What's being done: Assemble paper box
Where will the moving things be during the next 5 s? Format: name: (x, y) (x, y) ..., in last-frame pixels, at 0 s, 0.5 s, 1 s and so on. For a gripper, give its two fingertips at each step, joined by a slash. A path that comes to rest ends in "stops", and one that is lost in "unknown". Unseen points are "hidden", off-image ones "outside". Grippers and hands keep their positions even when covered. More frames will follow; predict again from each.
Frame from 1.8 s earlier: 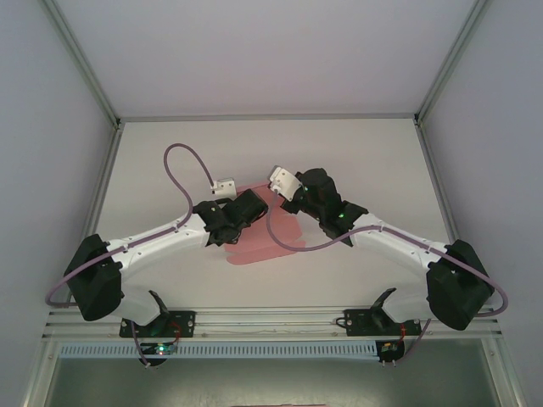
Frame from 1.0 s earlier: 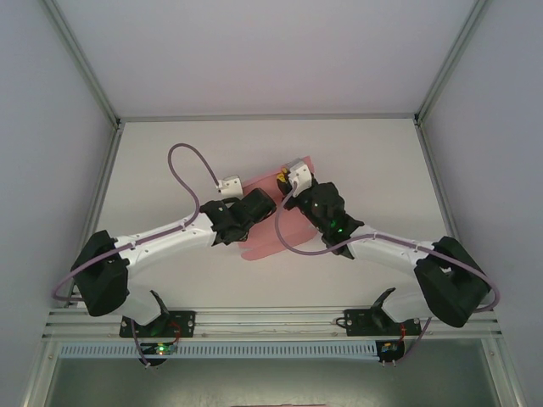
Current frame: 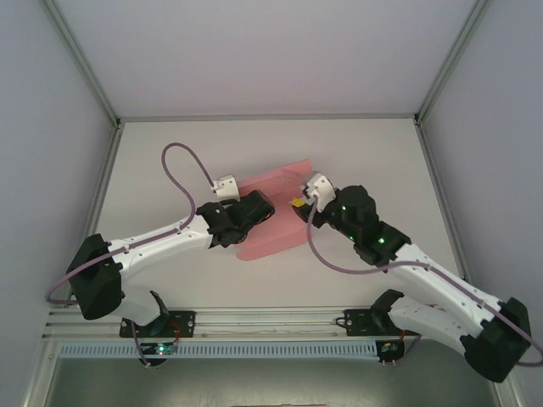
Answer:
pink paper box: (272, 209) (271, 211) (273, 209) (273, 205) (274, 211) (273, 211) (276, 214) (275, 218) (275, 222) (273, 221) (270, 219)
robot's left gripper: (234, 203)/(235, 202) (233, 204)/(235, 204) (234, 204)/(236, 203) (235, 205)/(236, 204) (238, 205)/(239, 205) (243, 200)/(244, 199) (248, 200)/(249, 200) (251, 201)/(252, 201) (257, 201)/(258, 201) (258, 201)/(259, 201) (254, 197)/(255, 197)
robot's right gripper: (294, 197)/(308, 183) (285, 184)/(297, 169) (282, 177)/(282, 176) (267, 172)/(268, 172) (287, 182)/(317, 170) (325, 201)/(349, 197) (312, 206)/(335, 198) (311, 208)/(334, 194) (306, 215)/(326, 196) (299, 220)/(321, 199) (298, 216)/(322, 198)

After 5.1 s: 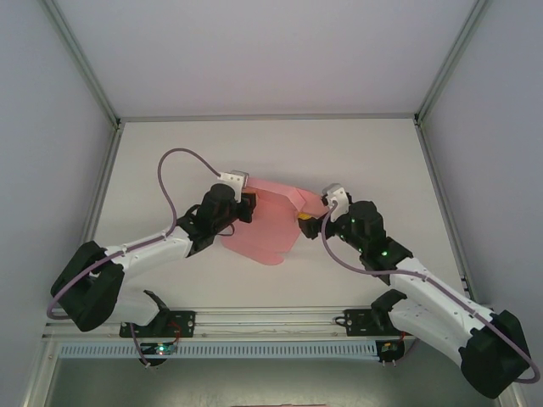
robot's left gripper: (255, 193)/(256, 194) (263, 193)/(264, 193) (259, 196)/(260, 196) (259, 192)/(260, 192) (242, 195)/(243, 195) (240, 198)/(241, 198) (242, 200)/(243, 200) (244, 198)/(245, 198) (240, 197)/(241, 197) (248, 198)/(249, 198) (252, 198)/(253, 198)
robot's right gripper: (300, 212)/(326, 195) (315, 207)/(344, 195) (306, 209)/(334, 196) (311, 209)/(340, 196) (338, 203)/(369, 194) (310, 210)/(330, 193) (302, 201)/(302, 201) (299, 191)/(299, 191) (281, 200)/(287, 198) (315, 205)/(335, 195) (347, 196)/(368, 191)

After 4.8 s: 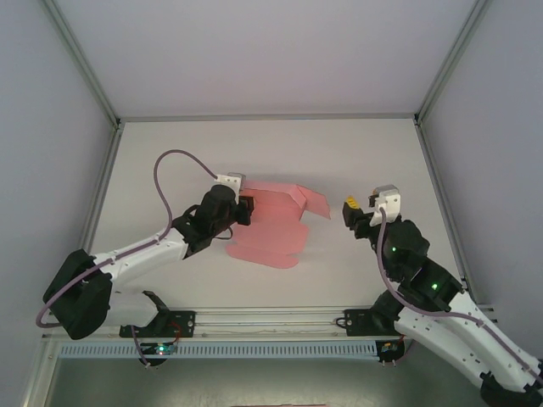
pink paper box: (271, 222) (266, 225) (264, 227) (261, 228) (262, 228) (265, 227) (269, 226) (265, 226) stops
robot's right gripper: (351, 196)/(373, 192) (312, 212)/(327, 203) (291, 224)/(302, 210) (285, 219)/(304, 200) (280, 225)/(296, 205) (280, 223)/(297, 201) (327, 200)/(358, 185) (312, 218)/(332, 202) (287, 226)/(301, 206) (278, 215)/(295, 199) (280, 204)/(295, 194)

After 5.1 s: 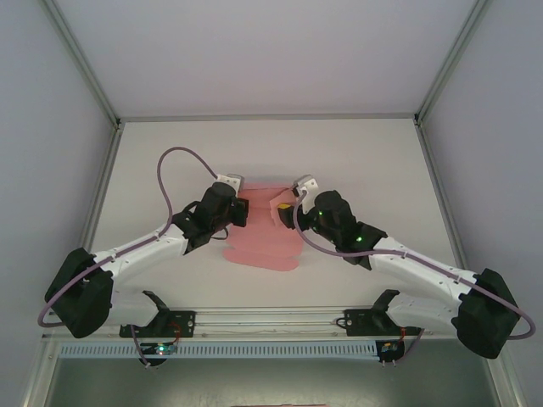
pink paper box: (264, 226) (264, 221) (265, 218) (271, 216) (278, 218) (277, 222) (275, 222) (271, 225) (271, 223) (280, 215) (294, 206)
robot's left gripper: (246, 201)/(247, 201) (246, 196)/(247, 196) (246, 193)/(247, 193) (248, 196)/(249, 196) (252, 201)/(253, 201) (251, 201)/(252, 201) (247, 198)/(248, 199) (247, 199)/(248, 199) (249, 200)/(250, 200) (252, 197)/(253, 198) (262, 193)/(263, 193)
robot's right gripper: (280, 203)/(296, 193) (301, 213)/(324, 199) (293, 222)/(310, 209) (313, 198)/(314, 198) (325, 193)/(325, 193) (323, 195)/(331, 193) (353, 188)/(375, 186) (312, 210)/(326, 201) (290, 218)/(302, 205) (299, 194)/(302, 193) (317, 177)/(318, 177)

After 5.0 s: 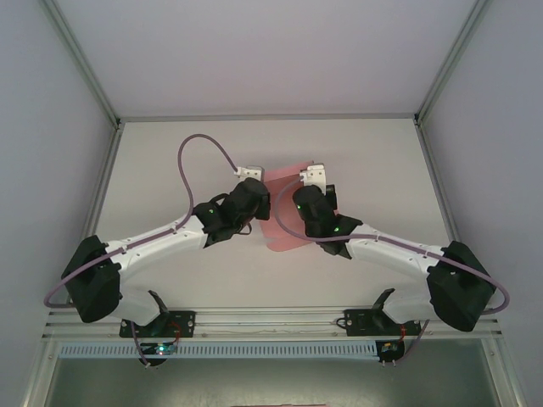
pink paper box: (294, 206) (294, 204) (282, 218) (270, 231) (258, 244) (267, 239) (267, 238) (267, 237) (265, 227) (265, 218) (269, 217)
robot's left gripper: (262, 193)/(263, 193) (261, 193)/(262, 193) (254, 196)/(255, 196) (260, 207)/(261, 208) (265, 212)/(265, 213) (274, 196)/(274, 214) (270, 160)/(284, 192) (172, 216)/(206, 214) (165, 223)/(198, 215) (171, 221)/(204, 215) (198, 208)/(230, 212)
robot's right gripper: (317, 177)/(318, 177) (315, 176)/(320, 175) (300, 201)/(327, 184) (333, 209)/(365, 203) (332, 213)/(363, 207) (338, 214)/(370, 209) (317, 218)/(345, 205) (267, 220)/(282, 201) (274, 212)/(277, 209) (285, 219)/(287, 218) (291, 219)/(301, 218)

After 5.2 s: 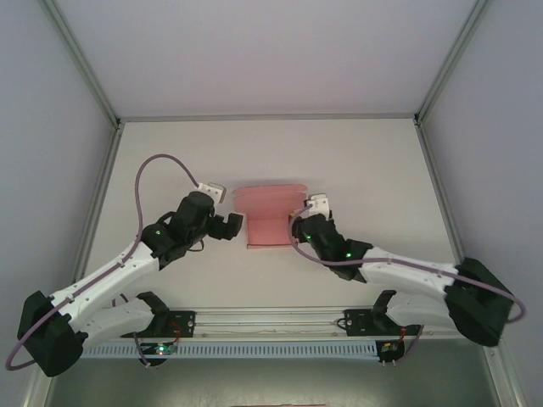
robot's left gripper: (207, 204)/(237, 214) (230, 184)/(249, 200) (244, 192)/(251, 200) (248, 198)/(248, 198) (251, 189)/(252, 189) (245, 192)/(246, 192) (248, 193)/(249, 193) (251, 194)/(252, 194) stops
robot's right gripper: (295, 212)/(315, 208) (298, 194)/(315, 171) (291, 195)/(296, 186) (294, 192)/(294, 192) (296, 187)/(296, 187) (288, 185)/(288, 185) (289, 194)/(289, 194) (290, 197)/(290, 198) stops

